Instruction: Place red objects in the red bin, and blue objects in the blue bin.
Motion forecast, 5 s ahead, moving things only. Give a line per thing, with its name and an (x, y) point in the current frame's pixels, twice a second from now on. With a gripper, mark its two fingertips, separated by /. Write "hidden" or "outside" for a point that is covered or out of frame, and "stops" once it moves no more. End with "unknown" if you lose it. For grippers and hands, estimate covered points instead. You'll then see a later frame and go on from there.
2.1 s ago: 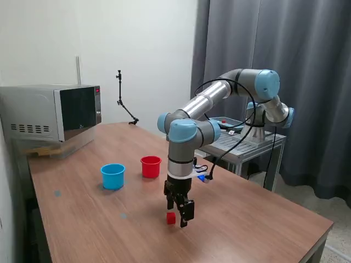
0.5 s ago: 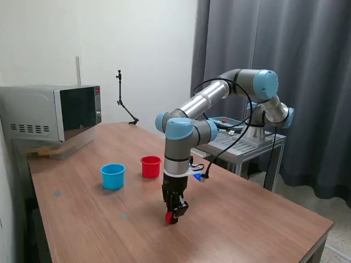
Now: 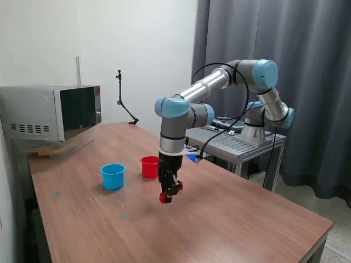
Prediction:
red cube: (164, 198) (161, 164) (161, 142) (158, 144) (155, 145) hidden hidden hidden hidden hidden hidden
black two-finger gripper: (168, 202)/(164, 196) (163, 169)/(161, 163) (162, 146)/(162, 141) (159, 147)/(159, 142) (156, 148)/(156, 143) (165, 154)/(163, 147) (177, 160)/(173, 151) (189, 166)/(182, 155) (197, 175)/(190, 163) (195, 181)/(188, 168) (190, 184)/(184, 172)

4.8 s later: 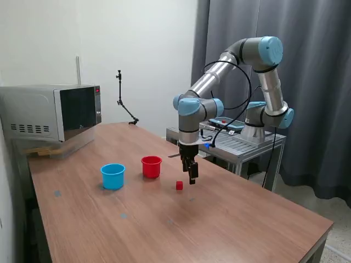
black two-finger gripper: (192, 184)/(185, 171) (186, 186)/(181, 173) (187, 188)/(181, 175) (188, 190)/(181, 177) (189, 191)/(183, 179) (188, 191)/(182, 179) (187, 190)/(182, 181) (186, 189)/(183, 184) (185, 188)/(183, 185) (186, 190)/(181, 181) (183, 189)/(177, 177)

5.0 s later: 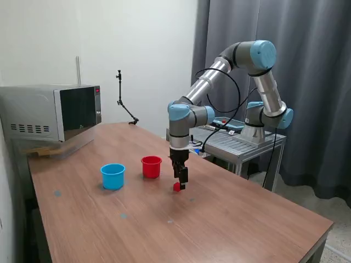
black two-finger gripper: (183, 189)/(177, 177) (182, 189)/(176, 177) (183, 190)/(177, 178) (183, 191)/(179, 182) (181, 189)/(180, 186) (181, 189)/(178, 183) (182, 190)/(175, 179) (182, 190)/(173, 179) (184, 189)/(171, 179) (182, 187)/(168, 177) (181, 189)/(166, 179)

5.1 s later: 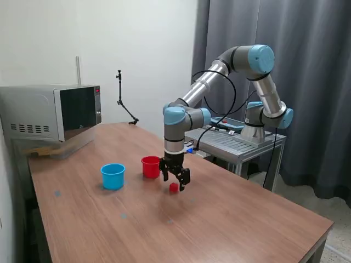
red cube: (173, 187) (173, 187) (173, 187) (173, 187) (173, 187) (173, 187) (172, 182) (174, 176) (165, 165) (157, 156) hidden
black two-finger gripper: (181, 191)/(166, 180) (184, 194)/(168, 184) (183, 194)/(167, 185) (181, 194)/(167, 184) (180, 193)/(167, 185) (177, 192)/(170, 187) (175, 184)/(170, 180) (176, 177)/(171, 173) (167, 166)/(163, 162) (159, 158)/(156, 153) (157, 155)/(153, 149)

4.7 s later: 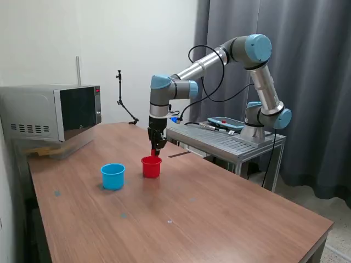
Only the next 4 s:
black two-finger gripper: (156, 155)/(154, 151) (157, 155)/(153, 148) (158, 154)/(152, 146) (159, 152)/(151, 142) (160, 142)/(153, 132) (167, 136)/(160, 127) (169, 132)/(163, 123) (175, 108)/(168, 101) (180, 84)/(173, 79)

